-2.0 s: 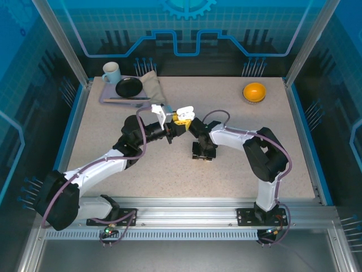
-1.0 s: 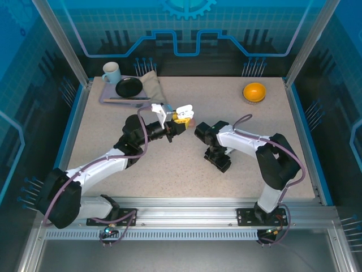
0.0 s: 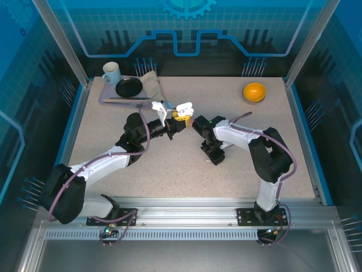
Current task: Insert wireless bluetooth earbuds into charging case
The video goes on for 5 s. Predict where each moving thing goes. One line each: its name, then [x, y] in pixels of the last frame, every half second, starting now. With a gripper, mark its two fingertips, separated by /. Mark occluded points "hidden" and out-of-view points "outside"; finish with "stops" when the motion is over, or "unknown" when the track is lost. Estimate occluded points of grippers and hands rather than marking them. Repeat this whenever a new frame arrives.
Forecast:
white charging case: [184, 110] [183, 109] [183, 109] [183, 109] [183, 109] [186, 112] [190, 115] [193, 118] [195, 116] stops
white wireless earbud: [210, 160] [210, 160] [210, 160] [209, 159] [213, 152] [210, 136] [206, 119] [201, 101] [200, 108] [202, 113] [213, 134]
robot's left gripper: [186, 110]/[188, 114] [184, 109]/[187, 113] [184, 109]/[187, 112] [184, 109]/[187, 112] [184, 109]/[187, 113] [185, 113]/[187, 117] [190, 120]/[192, 124] [195, 118]/[196, 122] [196, 117]/[198, 121] stops
robot's right gripper: [213, 152]/[218, 160] [212, 153]/[217, 160] [213, 154]/[217, 159] [213, 154]/[216, 158] [217, 148]/[220, 150] [227, 119]/[230, 121] [220, 91]/[224, 91] [207, 96]/[210, 95] [206, 104]/[208, 102] [206, 109]/[209, 107] [209, 111]/[211, 109]

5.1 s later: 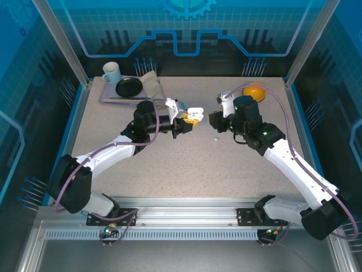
white charging case: [195, 115] [190, 117] [188, 117] [187, 116] [186, 116] [186, 116] [185, 116] [185, 116] [185, 116] [184, 115] [182, 114]
white wireless earbud: [216, 139] [215, 140] [213, 141] [210, 141] [208, 140] [208, 135] [207, 130] hidden hidden [207, 130] [207, 131]
robot's left gripper: [196, 115]/[198, 119] [191, 117]/[193, 121] [188, 116]/[190, 120] [188, 116]/[190, 120] [187, 116]/[189, 120] [186, 116]/[188, 119] [186, 116]/[188, 120] [185, 117]/[188, 121] [185, 117]/[188, 120] [184, 115]/[187, 119] [182, 115]/[185, 118]
robot's right gripper: [214, 113]/[218, 112] [222, 129]/[230, 131] [214, 133]/[223, 136] [208, 133]/[216, 135] [206, 142]/[214, 144] [204, 136]/[212, 139] [206, 119]/[213, 121] [204, 119]/[212, 120] [207, 136]/[214, 137] [207, 125]/[215, 127] [208, 128]/[215, 129]

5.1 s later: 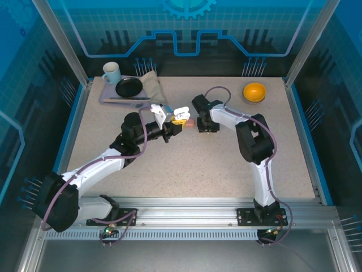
white wireless earbud: [208, 131] [208, 131] [201, 144] [198, 148] [201, 149] stops
robot's right gripper: [208, 128]/[214, 128] [209, 128]/[212, 128] [202, 140]/[205, 141] [201, 145]/[203, 146] [215, 148]/[220, 150] [206, 144]/[215, 149] [203, 143]/[210, 148] [204, 146]/[209, 150] stops

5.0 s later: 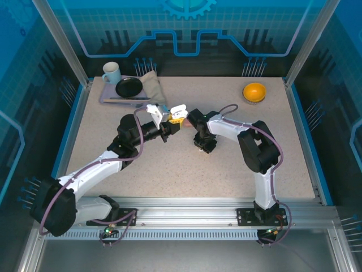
white wireless earbud: [202, 150] [200, 146] hidden hidden [195, 149] stops
robot's right gripper: [205, 146]/[209, 149] [204, 143]/[207, 144] [198, 142]/[201, 141] [195, 144]/[198, 142] [192, 144]/[199, 140] [191, 140]/[201, 142] [193, 143]/[202, 144] [194, 145]/[202, 147] [194, 145]/[201, 147] [195, 145]/[201, 146] [197, 143]/[203, 144]

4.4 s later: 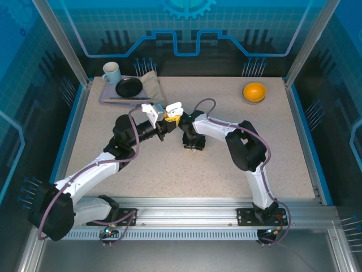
white wireless earbud: [195, 150] [195, 149] [195, 148] [195, 148] [196, 150] [197, 152] [197, 152] [198, 152] [204, 152] hidden hidden
robot's right gripper: [195, 145]/[201, 147] [197, 143]/[203, 144] [198, 143]/[203, 146] [198, 144]/[202, 147] [198, 145]/[203, 148] [198, 147]/[204, 151] [198, 148]/[203, 151] [199, 148]/[202, 149] [208, 146]/[212, 147] [216, 130]/[220, 130] [221, 104]/[225, 104]

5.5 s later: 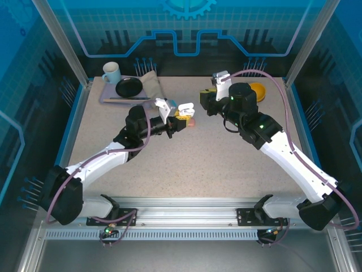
white wireless earbud: hidden [195, 101] [194, 104] [194, 104] [194, 104] [193, 106] [201, 116] [225, 140] [244, 161] [241, 172] [239, 178]
robot's left gripper: [187, 111]/[189, 115] [188, 110]/[191, 114] [190, 109]/[192, 113] [191, 108]/[193, 111] [191, 108]/[194, 111] [192, 107]/[194, 110] [193, 108]/[195, 111] [194, 108]/[197, 112] [194, 108]/[196, 112] [190, 113]/[192, 116] [188, 116]/[190, 120]
robot's right gripper: [206, 90]/[210, 89] [200, 95]/[204, 94] [200, 99]/[203, 97] [200, 100]/[203, 99] [200, 100]/[204, 98] [200, 101]/[203, 99] [199, 104]/[202, 102] [195, 105]/[204, 99] [222, 95]/[234, 95] [245, 141]/[255, 148] [240, 170]/[250, 177]

